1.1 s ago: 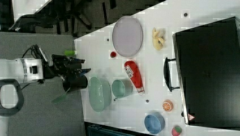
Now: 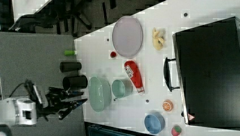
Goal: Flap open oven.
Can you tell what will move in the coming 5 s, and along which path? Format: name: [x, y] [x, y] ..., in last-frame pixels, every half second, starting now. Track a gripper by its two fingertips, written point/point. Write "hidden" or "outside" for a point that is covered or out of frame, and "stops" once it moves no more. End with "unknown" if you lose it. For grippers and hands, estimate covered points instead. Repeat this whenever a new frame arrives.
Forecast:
oven door with black handle: [178, 73] [178, 73] [178, 73] [178, 73] [178, 73] [178, 73] [177, 73] [176, 73] [171, 73] stops
black robot gripper: [87, 99]/[84, 93] [101, 96]/[97, 91] [119, 91]/[116, 89] [147, 86]/[144, 84] [167, 82]/[165, 80] [176, 80]/[174, 79] [177, 79]/[176, 79] [174, 78]/[172, 77] [165, 75]/[163, 74] [161, 75]/[160, 74] [161, 76]/[159, 75]

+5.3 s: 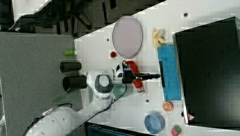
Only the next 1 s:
black robot gripper: [160, 76]/[159, 76] [135, 73]/[133, 71] [119, 72]/[117, 69]

